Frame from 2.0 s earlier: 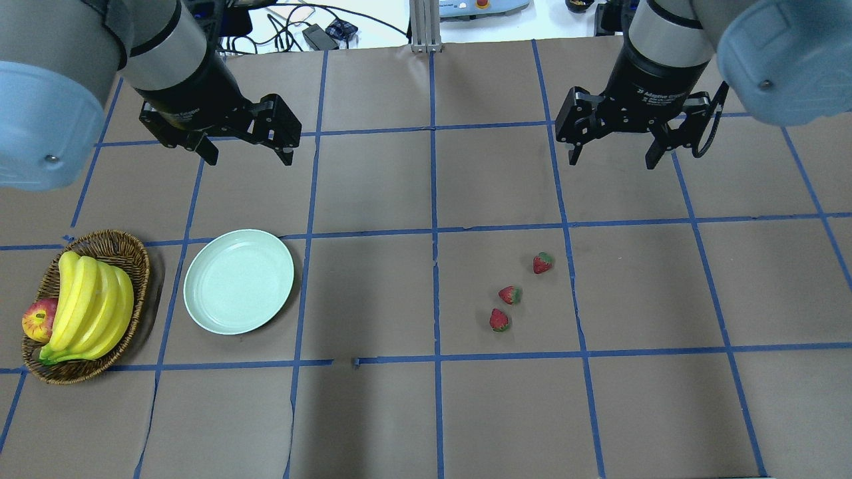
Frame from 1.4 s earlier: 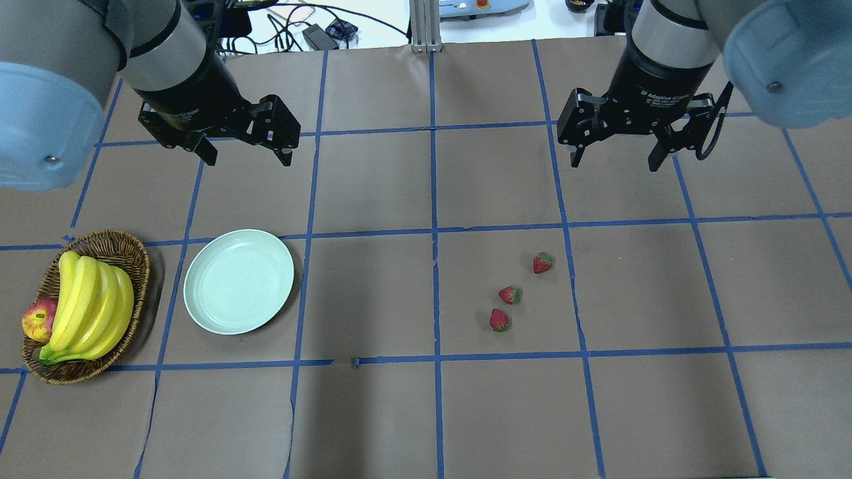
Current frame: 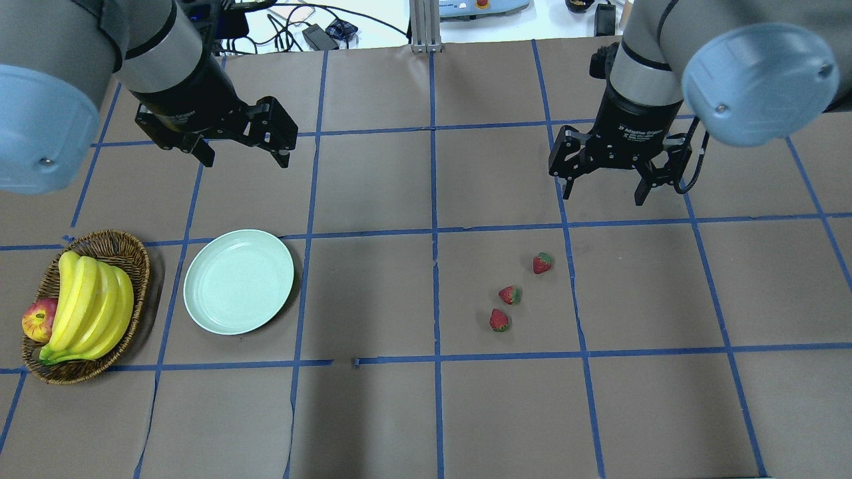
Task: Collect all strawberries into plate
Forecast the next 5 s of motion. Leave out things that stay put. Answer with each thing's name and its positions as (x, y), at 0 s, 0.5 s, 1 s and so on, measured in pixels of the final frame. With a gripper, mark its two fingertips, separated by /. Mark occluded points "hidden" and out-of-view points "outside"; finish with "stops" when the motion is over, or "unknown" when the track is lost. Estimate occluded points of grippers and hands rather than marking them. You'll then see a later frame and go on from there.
red strawberry: (543, 262) (543, 262) (543, 262) (543, 262) (543, 262) (542, 261) (516, 229) (447, 234) (400, 256) (385, 273) (382, 277)
robot's right gripper: (569, 195)/(636, 201) (551, 228)/(607, 237) (539, 244)/(588, 259) (529, 247)/(575, 264) (530, 254)/(567, 267) (536, 256)/(552, 262) (517, 220)/(533, 226) (436, 229)/(452, 236) (384, 258)/(399, 264) (377, 270)/(393, 277) (370, 241)/(416, 260)

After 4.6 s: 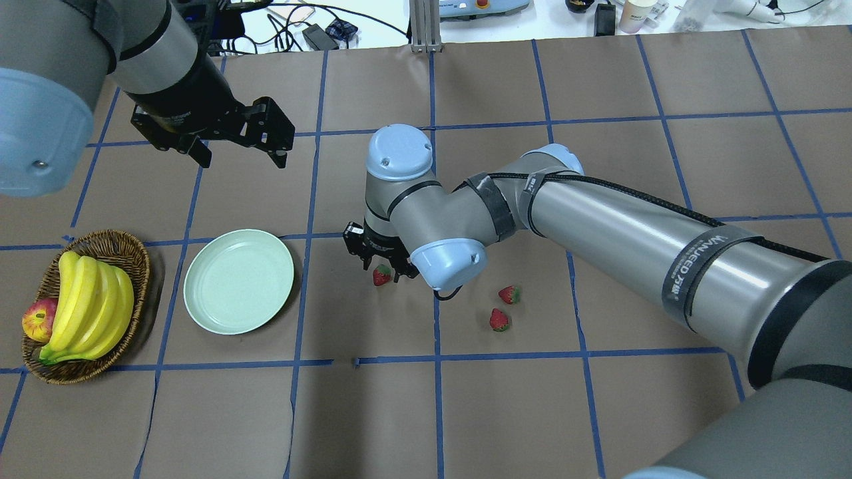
red strawberry: (510, 294) (510, 294) (510, 294) (510, 294) (510, 294) (510, 294) (510, 294) (494, 283) (471, 274) (431, 282) (410, 293)
robot's right gripper: (374, 267)/(395, 276) (382, 234)/(428, 253) (449, 223)/(494, 242) (495, 259)/(539, 276) (499, 273)/(542, 289) (495, 280)/(535, 295) (499, 287)/(527, 298) (495, 289)/(512, 296) (465, 267)/(482, 275) (419, 279)/(435, 287) (402, 288)/(419, 296)

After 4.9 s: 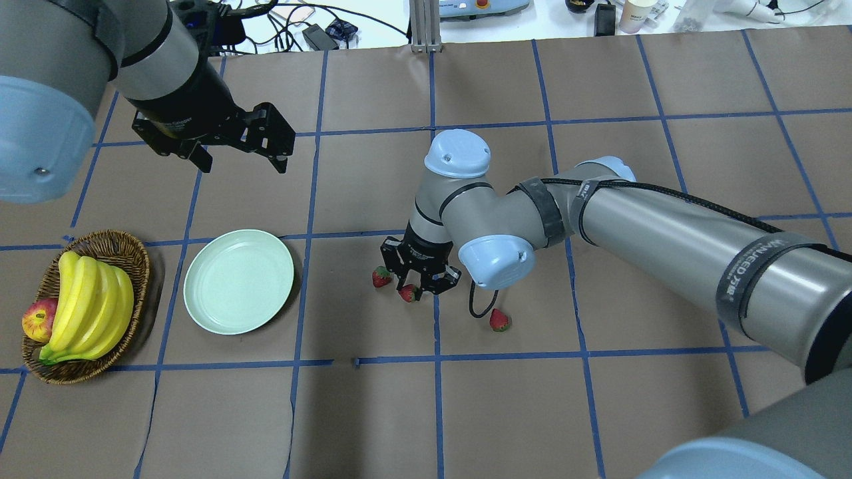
red strawberry: (499, 321) (499, 321) (499, 321) (499, 321) (499, 321) (499, 321) (496, 316) (472, 282) (433, 256) (407, 265) (398, 267)
robot's right gripper: (404, 287)/(420, 296) (394, 277)/(429, 295) (417, 256)/(465, 271) (456, 276)/(505, 283) (477, 306)/(526, 305) (482, 318)/(525, 316) (494, 317)/(512, 317) (465, 280)/(483, 282) (425, 250)/(441, 255) (402, 261)/(418, 267) (391, 257)/(427, 271)

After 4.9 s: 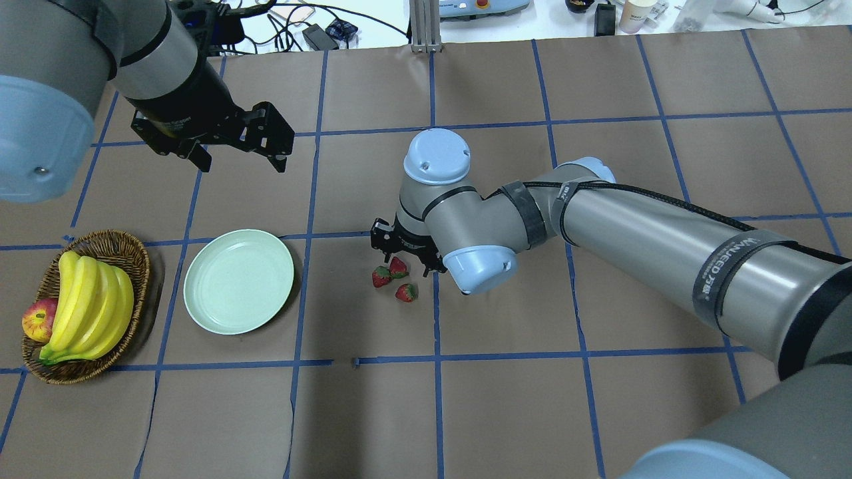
robot's left gripper: (212, 166)/(280, 165) (211, 167)/(280, 166) (211, 167)/(280, 166) (211, 166)/(280, 166) (211, 167)/(280, 166) (211, 166)/(279, 166) (211, 166)/(279, 166) (211, 167)/(279, 166) (213, 168)/(281, 167) (237, 197)/(299, 195) (286, 237)/(339, 226)
robot's right gripper: (394, 260)/(424, 271) (397, 240)/(438, 254) (466, 223)/(517, 228) (542, 221)/(602, 221) (580, 197)/(647, 197) (617, 175)/(685, 171) (616, 168)/(688, 169) (602, 170)/(675, 171) (599, 172)/(672, 173) stops

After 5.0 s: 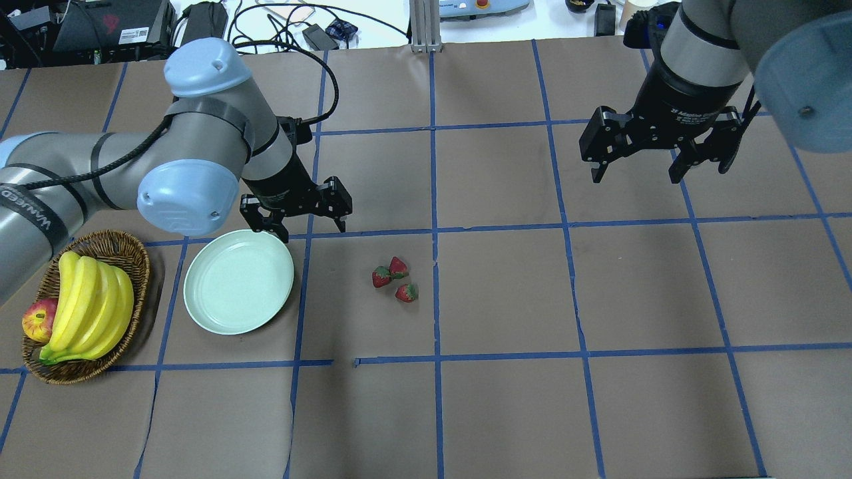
red strawberry: (382, 277) (382, 277) (382, 277) (382, 277) (382, 277) (382, 277) (382, 277) (382, 278) (382, 279) (383, 276) (370, 262)
robot's left gripper: (289, 238)/(341, 227) (321, 260)/(366, 238) (337, 270)/(377, 241) (344, 280)/(378, 245) (350, 276)/(375, 239) (355, 277)/(378, 237) (367, 284)/(383, 243) (374, 289)/(387, 250) (376, 290)/(386, 261) (378, 284)/(384, 267) (368, 270)/(375, 254)

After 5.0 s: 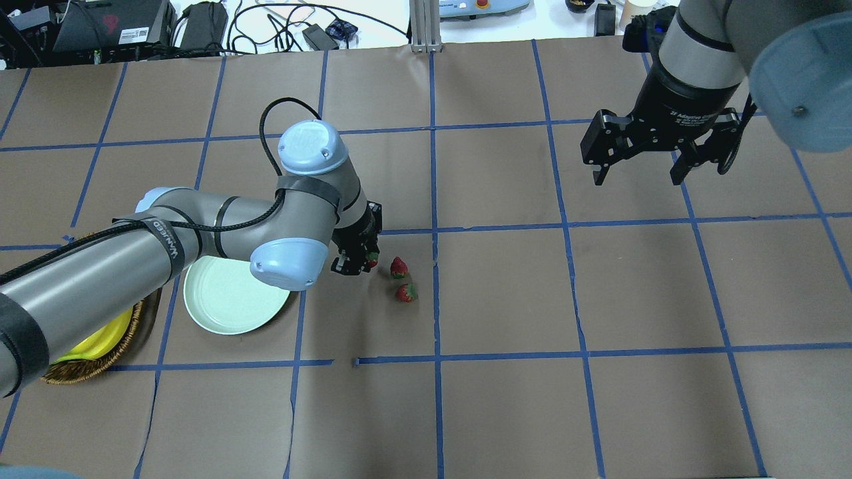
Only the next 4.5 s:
red strawberry: (369, 261) (336, 274) (304, 288) (271, 301) stops
red strawberry: (399, 269) (399, 269) (399, 269) (399, 269) (399, 269) (399, 269) (399, 269) (390, 261) (380, 252) (331, 243)
robot's left gripper: (365, 269)/(373, 253) (294, 267)/(307, 254) (254, 275)/(269, 264) (248, 285)/(281, 261) (302, 283)/(332, 246) (360, 272)/(390, 236) (380, 278)/(411, 245) (386, 284)/(407, 263) (390, 272)/(402, 261) (325, 255)/(340, 245)

